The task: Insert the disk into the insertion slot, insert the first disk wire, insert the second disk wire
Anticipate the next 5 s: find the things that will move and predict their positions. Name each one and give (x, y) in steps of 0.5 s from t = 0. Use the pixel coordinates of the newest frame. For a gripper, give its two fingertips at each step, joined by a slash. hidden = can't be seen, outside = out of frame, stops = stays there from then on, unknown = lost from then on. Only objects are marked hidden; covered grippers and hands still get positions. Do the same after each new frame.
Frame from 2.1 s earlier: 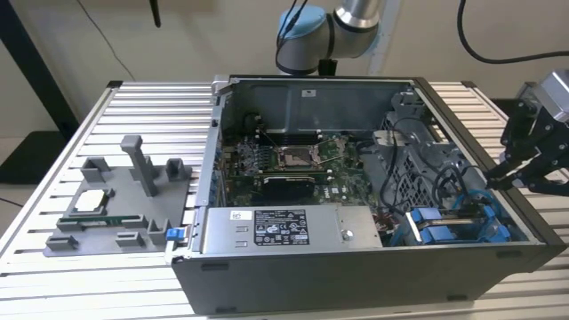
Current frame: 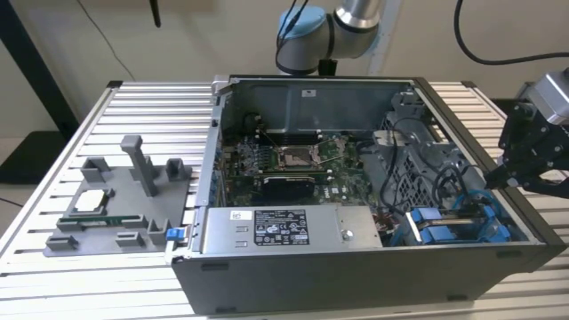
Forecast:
black disk cable: (460, 181) (460, 181) (460, 179) (458, 177) (456, 175) (453, 174) (450, 175) (447, 176) (445, 178) (444, 181) (444, 184)
gripper: (490, 184)/(490, 184) (490, 183)/(490, 183) (491, 180)/(491, 180) (490, 176)/(490, 176) (484, 175)/(484, 175) (475, 175)/(475, 175) (466, 176)/(466, 176) (459, 180)/(459, 180) (457, 188)/(457, 188) (454, 194)/(454, 194) (450, 198)/(450, 198)

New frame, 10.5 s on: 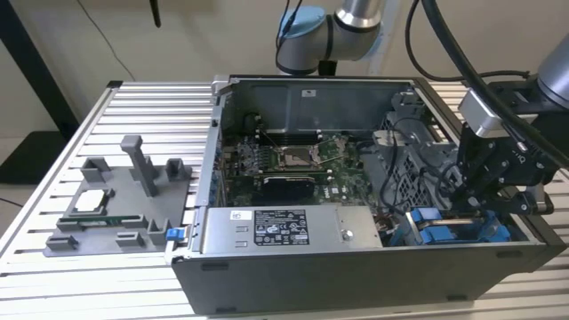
gripper: (457, 204)/(457, 204) (457, 204)/(457, 204) (456, 205)/(456, 205) (457, 205)/(457, 205) (457, 205)/(457, 205) (456, 206)/(456, 206) (456, 207)/(456, 207) (455, 208)/(455, 208) (447, 178)/(475, 232) (450, 172)/(480, 227) (457, 162)/(488, 218)

